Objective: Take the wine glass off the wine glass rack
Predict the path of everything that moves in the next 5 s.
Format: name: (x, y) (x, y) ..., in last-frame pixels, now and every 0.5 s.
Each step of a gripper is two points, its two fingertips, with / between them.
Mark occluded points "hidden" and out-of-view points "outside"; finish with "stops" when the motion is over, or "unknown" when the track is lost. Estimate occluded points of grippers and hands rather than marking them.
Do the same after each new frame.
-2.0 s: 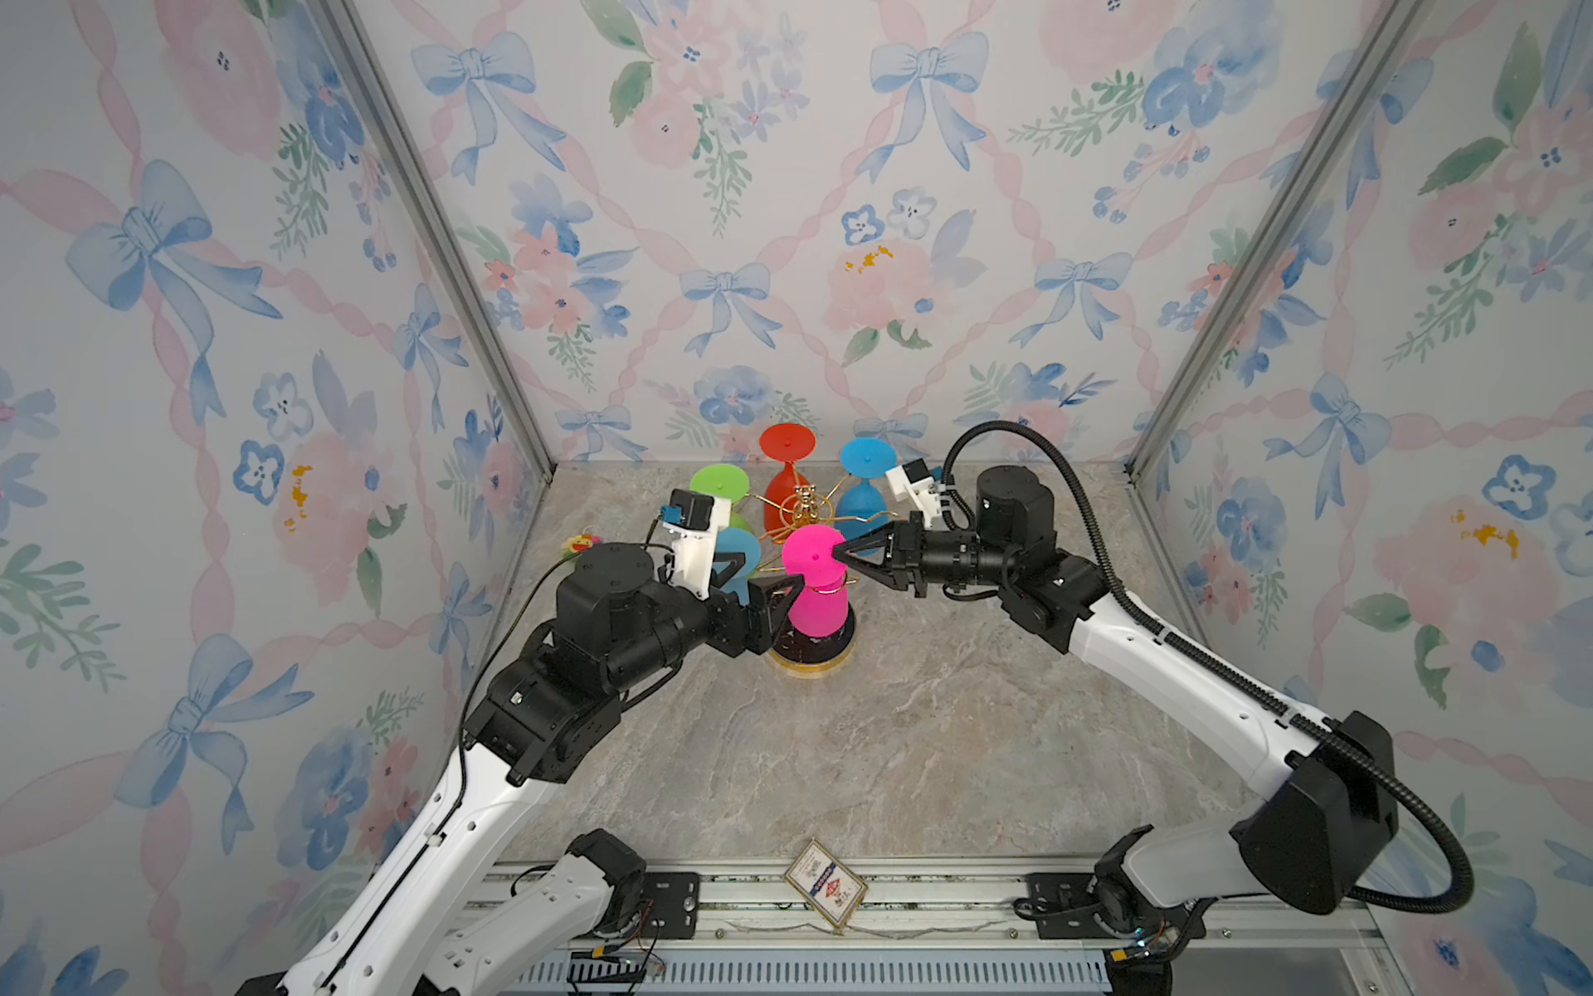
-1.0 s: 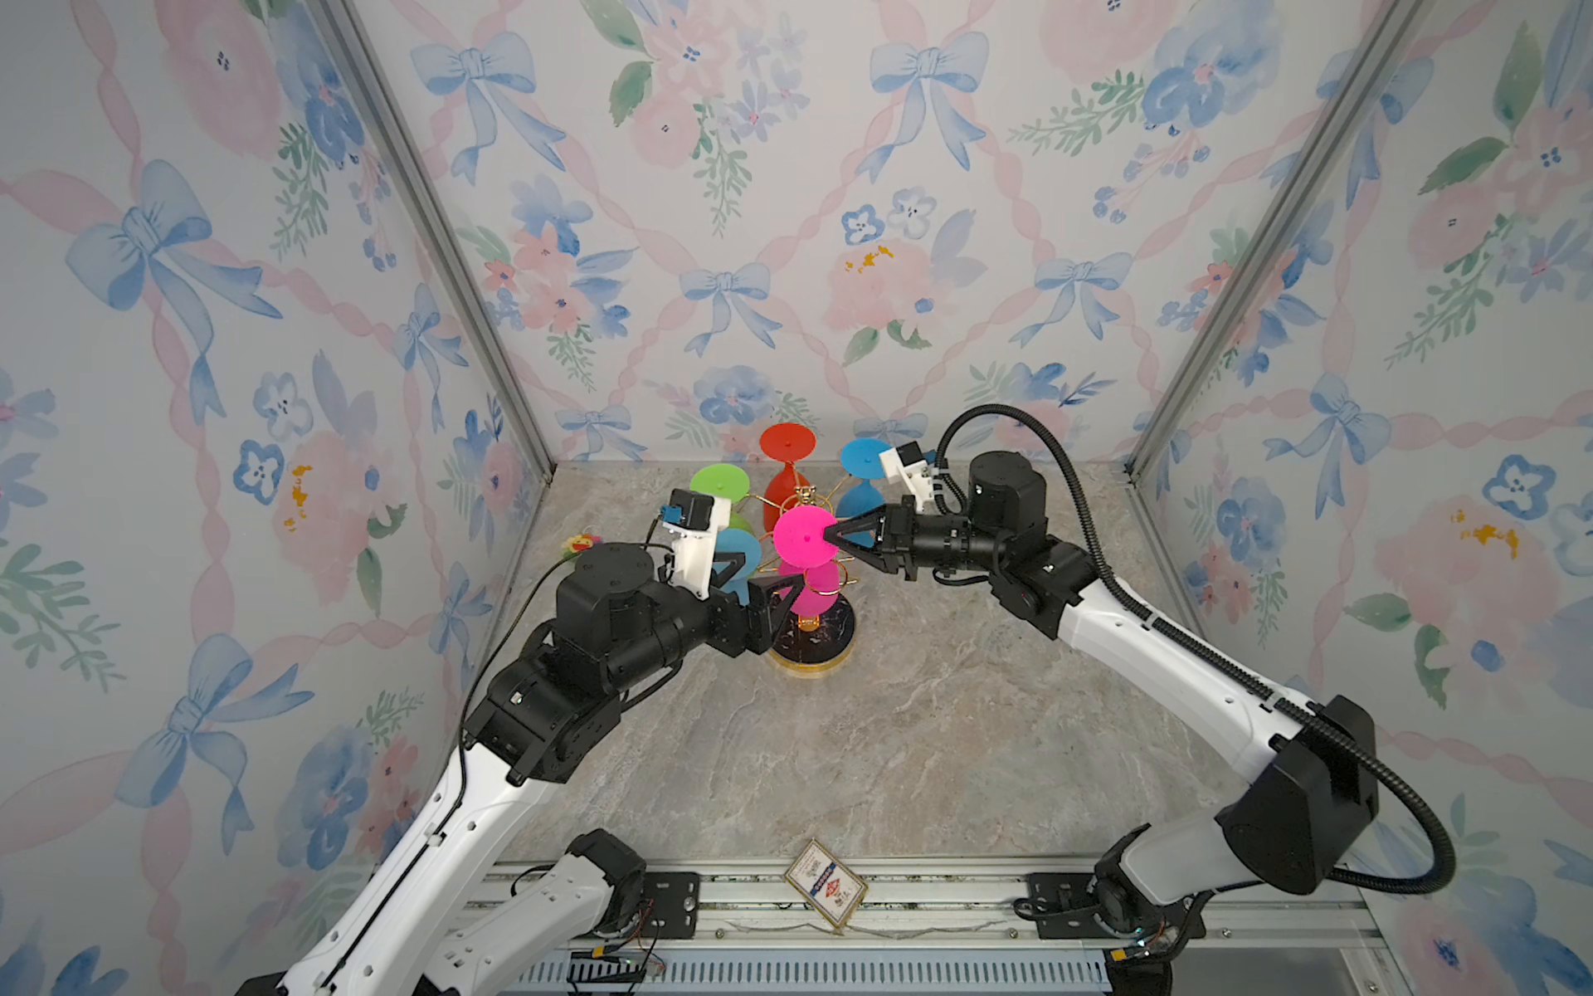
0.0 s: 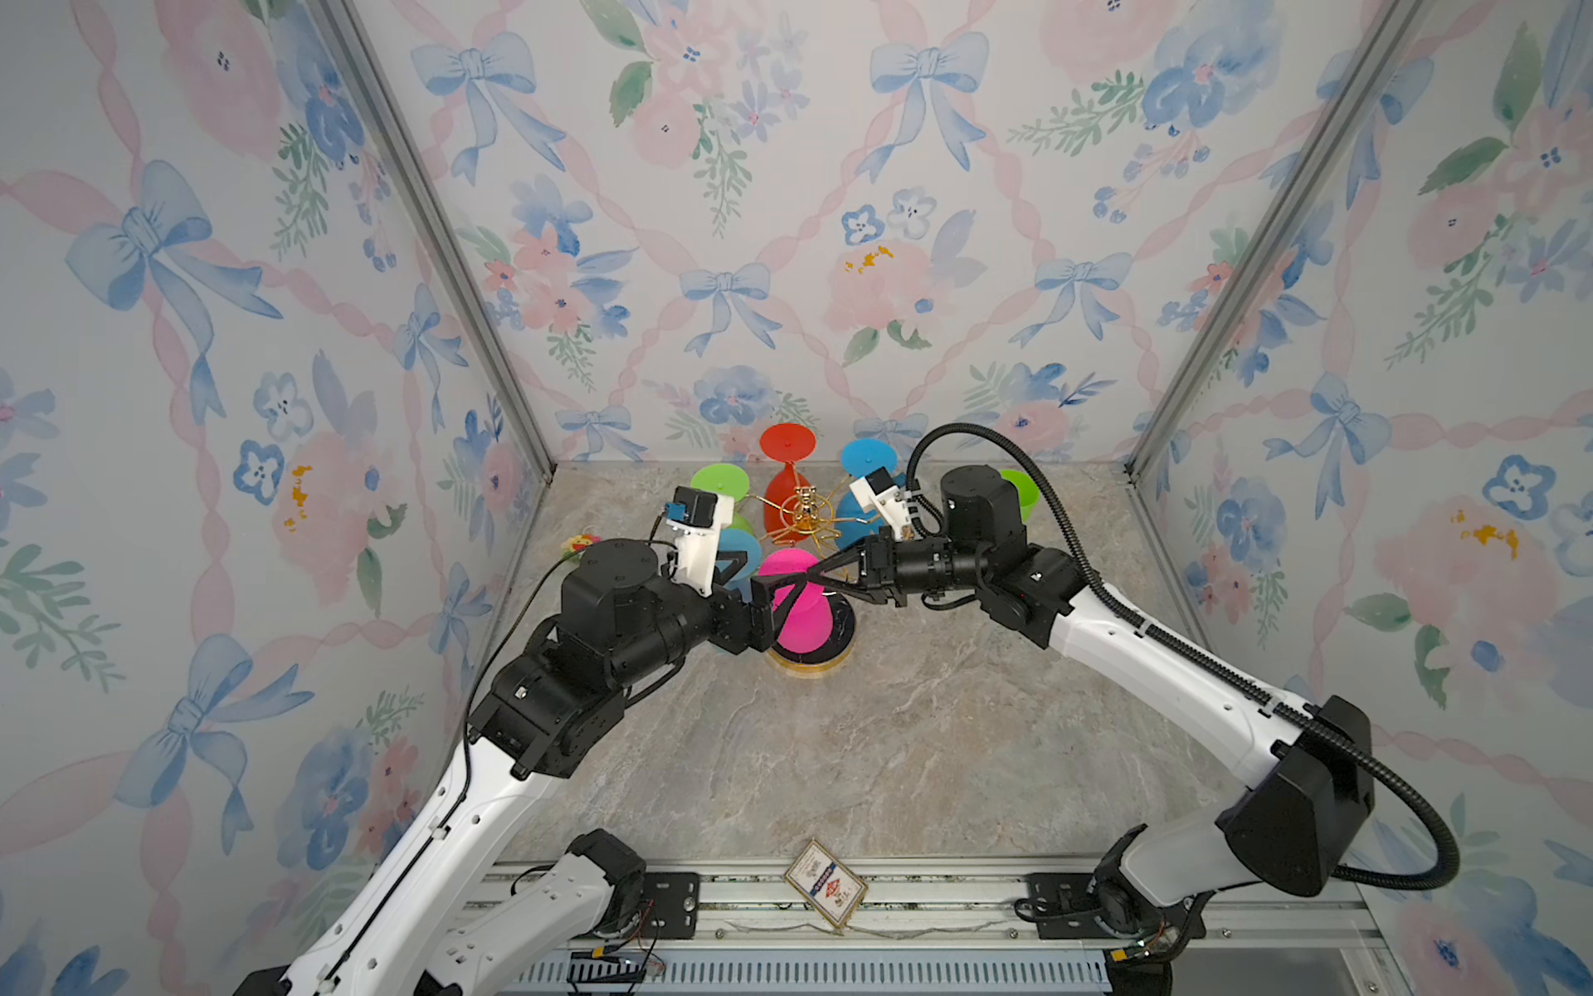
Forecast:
pink wine glass: (796, 605) (834, 625) (964, 618) (1021, 584) (995, 566) (970, 564) (960, 566) (963, 568) (963, 566) (962, 557) (981, 565)
robot's left gripper: (746, 557)/(803, 578) (769, 562)/(820, 584) (840, 586)/(885, 618) (892, 596)/(924, 624) (927, 601)/(946, 628) (936, 608)/(952, 634) (943, 611)/(953, 628) (951, 614)/(955, 621) (953, 617)/(954, 619) (947, 604)/(948, 606) (966, 619)/(967, 621)
robot's right gripper: (808, 576)/(809, 577) (855, 617)/(855, 617) (971, 625)/(972, 624) (1022, 613)/(1023, 613) (1005, 598)/(1006, 597) (997, 592)/(997, 591) (986, 591)/(986, 590) (992, 597)/(992, 596) (993, 605)/(994, 601) (999, 631)/(1013, 614) (1099, 610)/(1135, 603)

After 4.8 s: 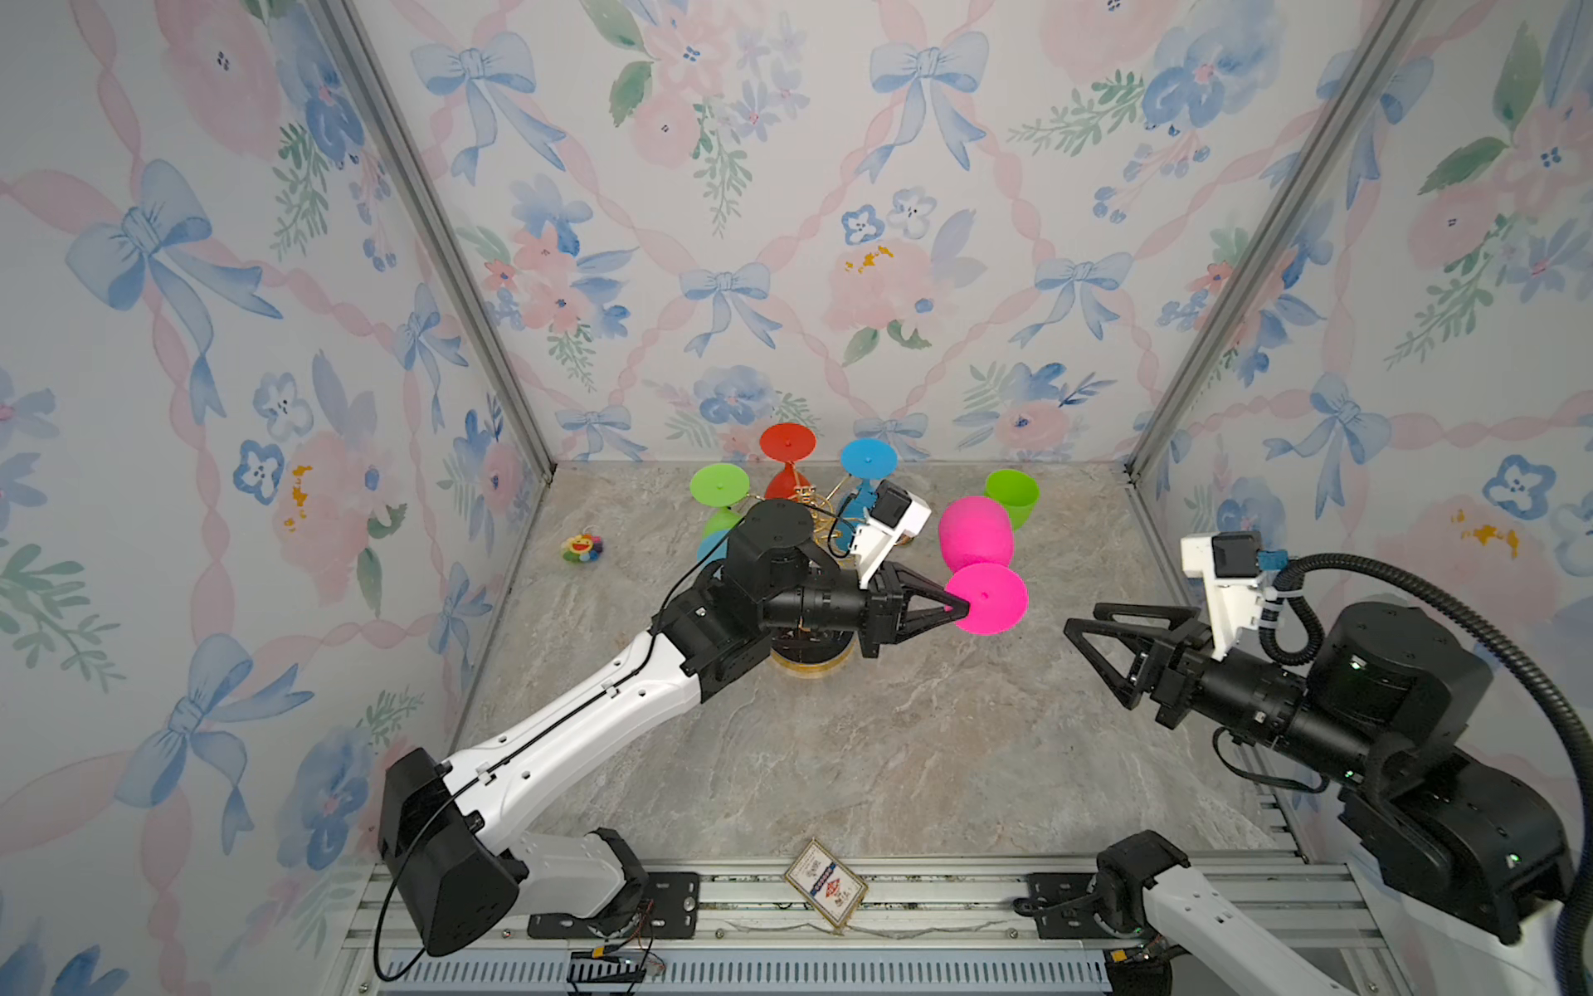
pink wine glass: (978, 553) (988, 588) (968, 604) (950, 618) (927, 626) (906, 637) (908, 652) (921, 650) (926, 650) stops
robot's left gripper: (964, 607)/(965, 609) (968, 651)/(969, 655) (953, 698)/(954, 702) (926, 701)/(926, 705) (896, 698)/(896, 701) (869, 703)/(868, 705) (859, 710)/(858, 711) (867, 705)/(866, 706) stops
robot's right gripper: (1065, 620)/(1093, 606) (1079, 588)/(1120, 596) (1074, 569)/(1106, 589) (1051, 567)/(1077, 593) (1016, 588)/(1044, 614) (1006, 608)/(1033, 632) (990, 608)/(1013, 628) (970, 631)/(990, 647) (969, 642)/(984, 654) (973, 655)/(977, 658) (979, 660)/(980, 660)

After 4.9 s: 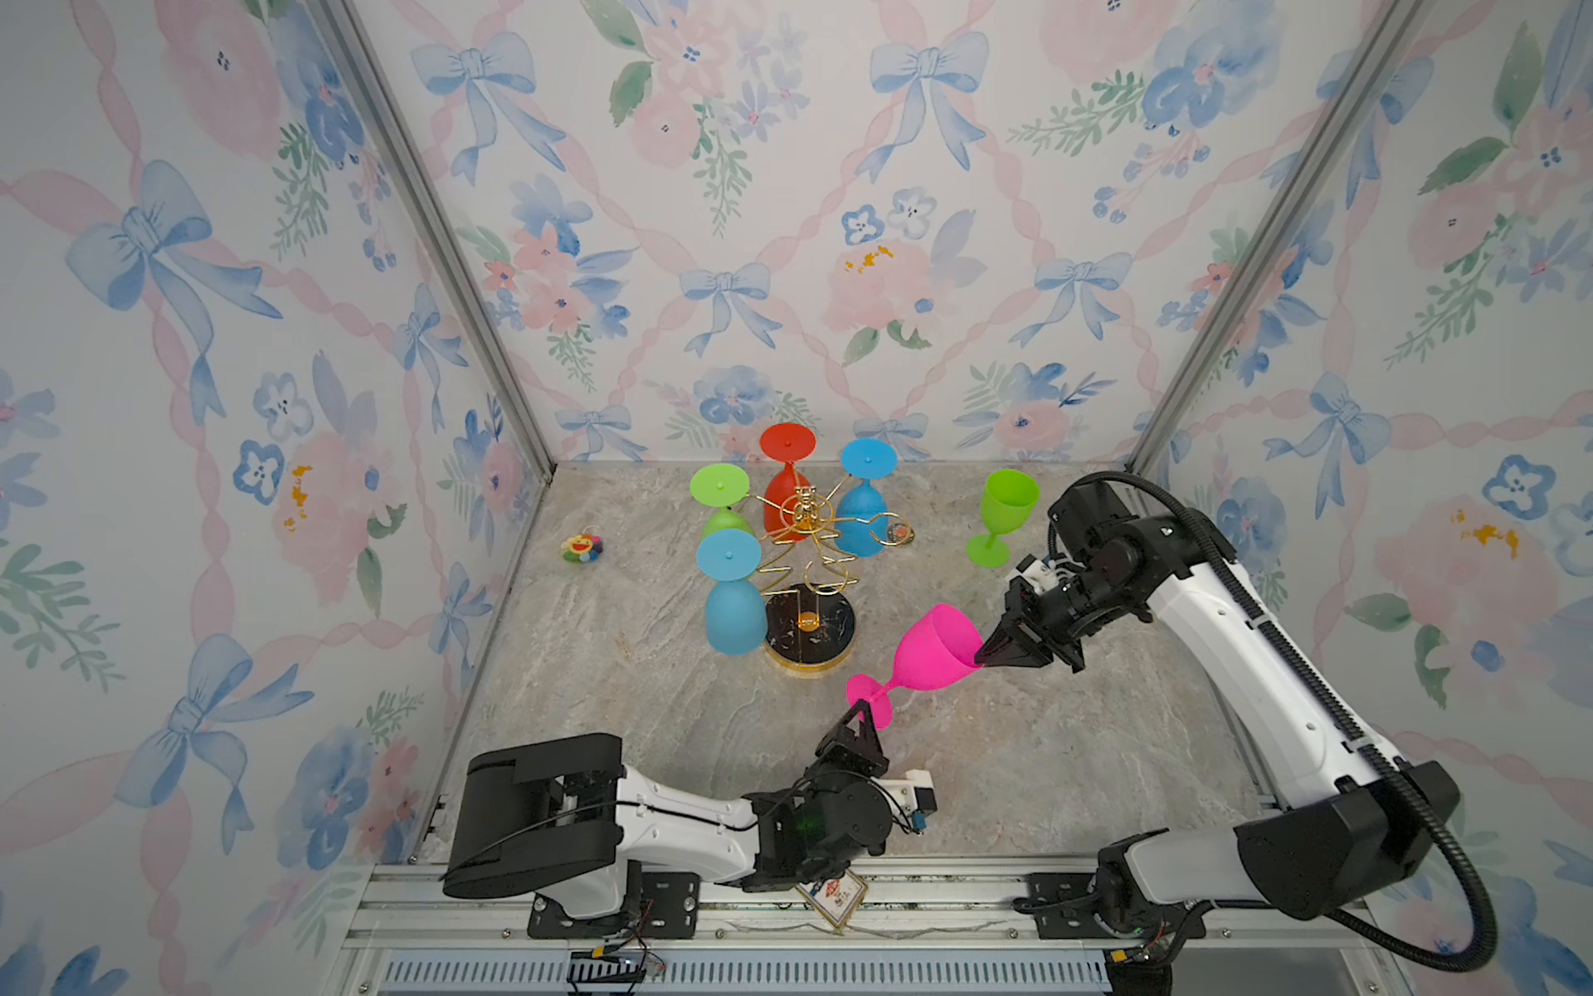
pink wine glass: (926, 657) (960, 636) (993, 615) (1045, 595) (1088, 563) (1103, 530) (1085, 525) (1066, 529) stops
robot's left gripper: (866, 701)/(863, 704) (873, 695)/(863, 707) (878, 669)/(875, 709) (878, 621)/(914, 679) (877, 581)/(950, 645) (859, 566)/(944, 631) (865, 569)/(947, 637) (865, 564)/(945, 631) (863, 560)/(943, 627) (865, 562)/(945, 628) (843, 556)/(924, 611)
robot's right gripper: (977, 661)/(978, 662) (999, 661)/(1000, 662) (1045, 624)/(1046, 625) (1098, 580)/(1100, 581) (1141, 579)/(1143, 579) (1142, 526)/(1144, 526) (1122, 519)/(1124, 519) (1098, 523)/(1099, 524) (1092, 519)/(1100, 522) (1085, 512)/(1096, 516) (1102, 489)/(1133, 499)

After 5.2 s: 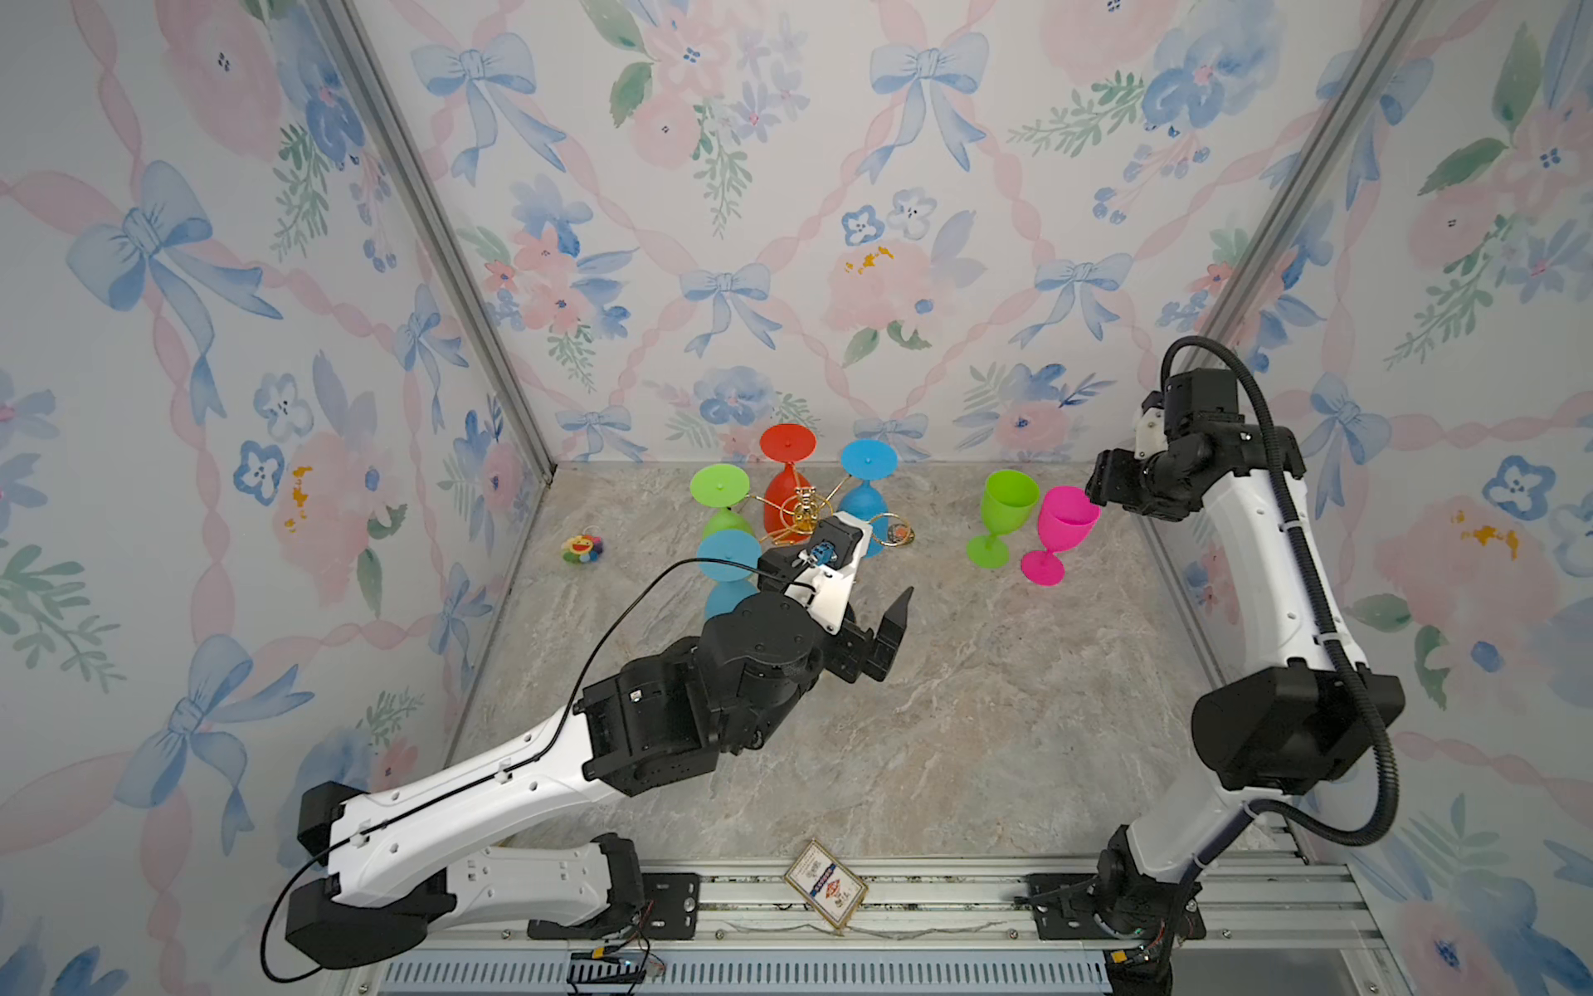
robot's left gripper: (825, 545)/(908, 591) (757, 525)/(841, 543) (666, 520)/(735, 509) (667, 562)/(704, 544) (686, 564)/(710, 552) (698, 562)/(712, 555) (707, 554)/(711, 552) (708, 547)/(710, 546) (714, 542)/(716, 541) (724, 540)/(726, 539) (727, 532)/(728, 530)
robot's right gripper: (1087, 489)/(1132, 499) (1020, 506)/(1062, 514) (991, 536)/(1029, 539) (986, 544)/(1022, 547) (975, 550)/(1011, 552) (970, 556)/(1006, 558) (967, 560)/(1002, 562) stops

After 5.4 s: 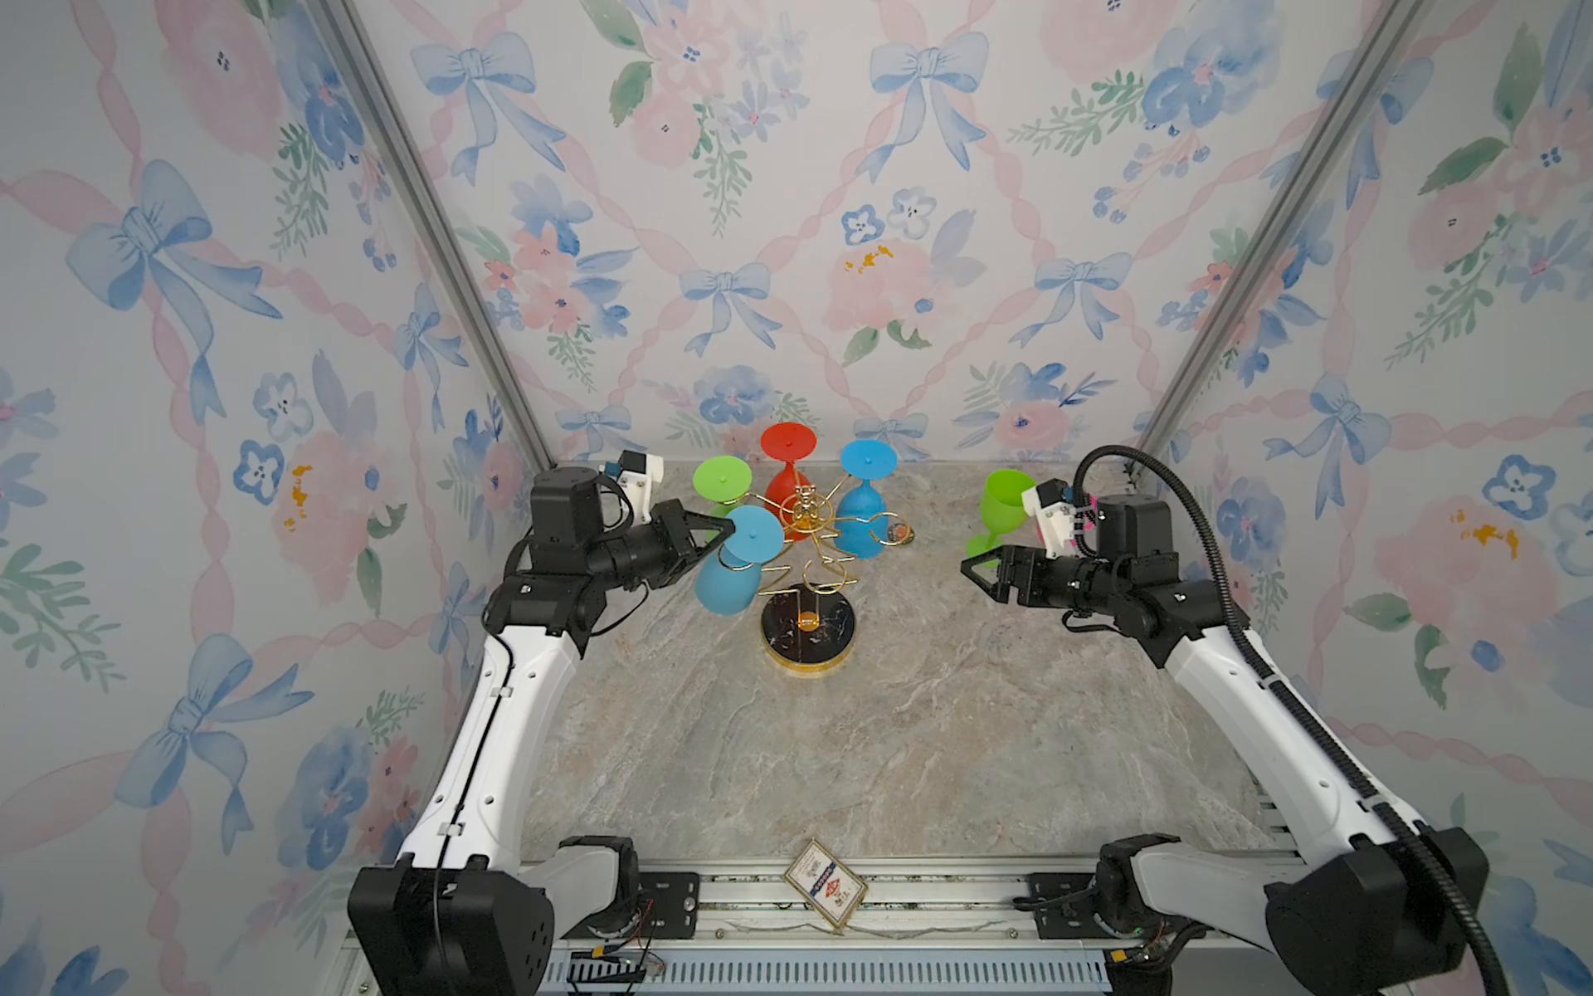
light blue wine glass: (737, 563) (742, 560) (747, 558) (759, 568) (767, 570) (769, 570) (771, 561) (774, 555) (772, 552) (766, 546) (756, 541)
light green wine glass: (727, 513) (732, 513) (742, 510) (748, 510) (752, 510) (752, 510) (754, 508) (757, 503) (758, 499) stops
red wine glass: (789, 486) (794, 483) (806, 483) (812, 483) (816, 483) (816, 483) (819, 481) stops
robot's left gripper: (730, 528)/(731, 527) (736, 526)/(737, 524) (742, 525)/(744, 524) (740, 531)/(742, 529) (744, 533)/(745, 531) (745, 530)/(745, 528) (745, 521)/(745, 519) (746, 512)/(746, 510) (744, 504)/(744, 502) (733, 495)/(733, 493) (717, 495)/(718, 493)

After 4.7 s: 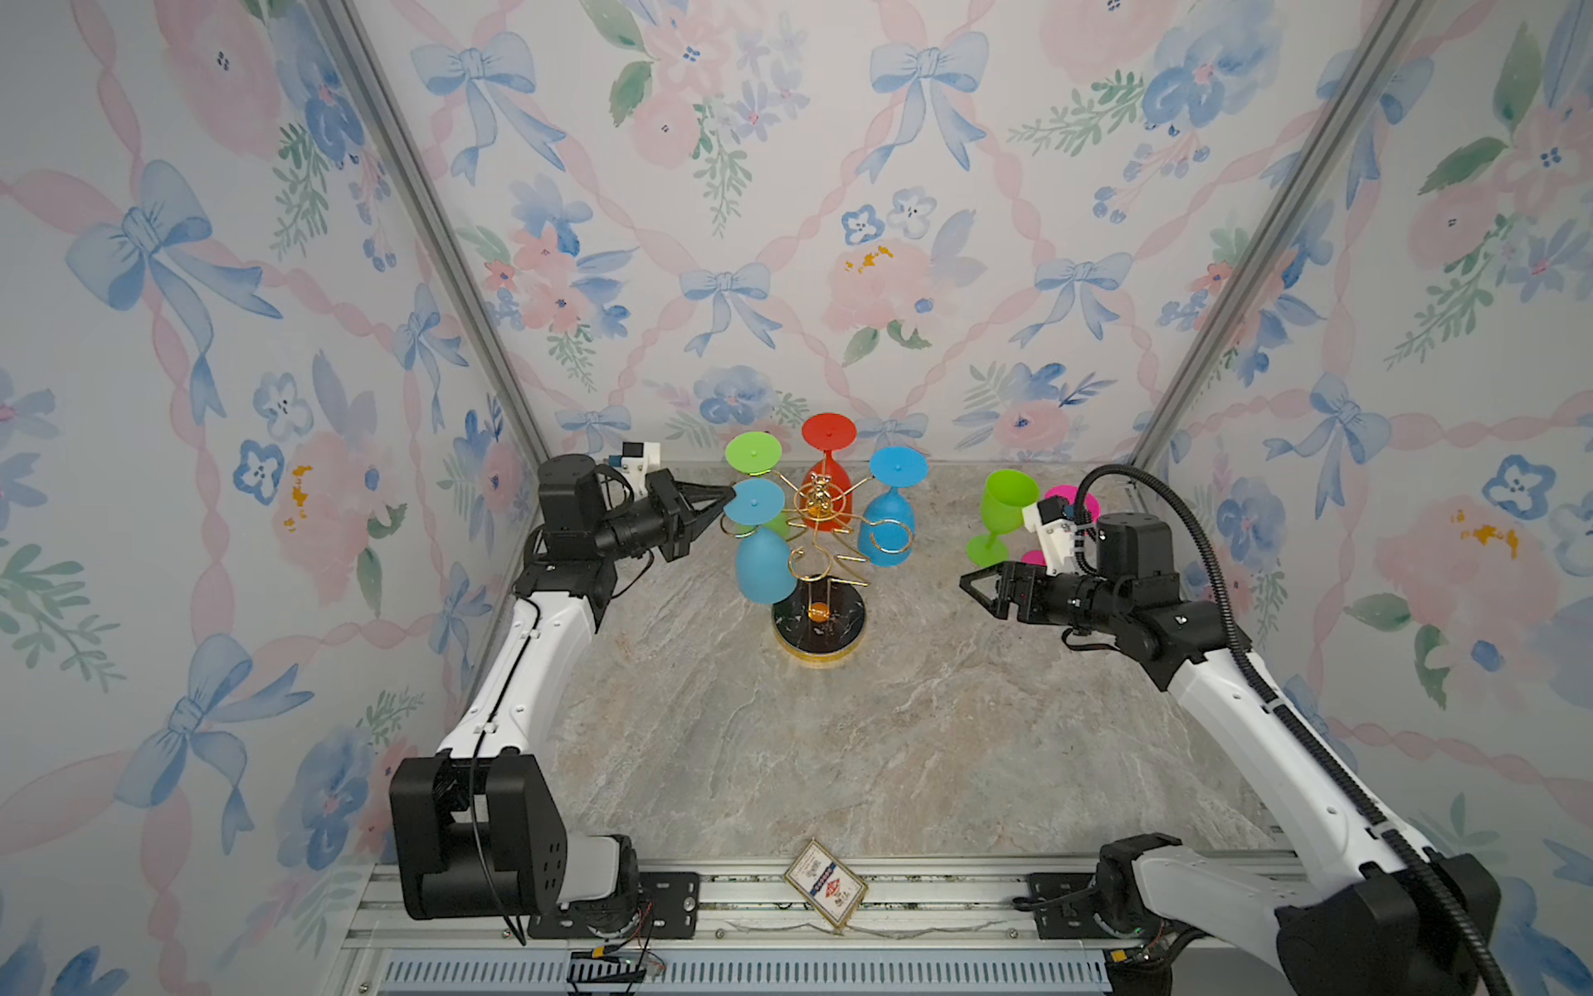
light blue wine glass: (762, 543) (752, 540) (759, 539) (755, 535) (739, 537) (723, 540) (717, 567) (729, 595) (779, 633) (857, 674) (899, 652)
robot's left gripper: (731, 495)/(731, 493) (717, 495)/(717, 492) (734, 482)/(735, 480) (730, 482)/(731, 479) (710, 480)/(711, 478) (690, 493)/(690, 490) (657, 523)/(657, 521) (694, 550)/(695, 549) (758, 594)/(759, 593) (866, 660)/(868, 661) (927, 666)/(929, 669)
robot's right gripper: (961, 582)/(995, 586) (962, 585)/(996, 589) (962, 585)/(995, 588) (961, 585)/(994, 589) (960, 593)/(993, 596) (961, 594)/(994, 597) (962, 596)/(995, 600) (963, 592)/(997, 600) (961, 597)/(994, 609) (967, 617)/(1001, 636) (986, 625)/(1016, 656)

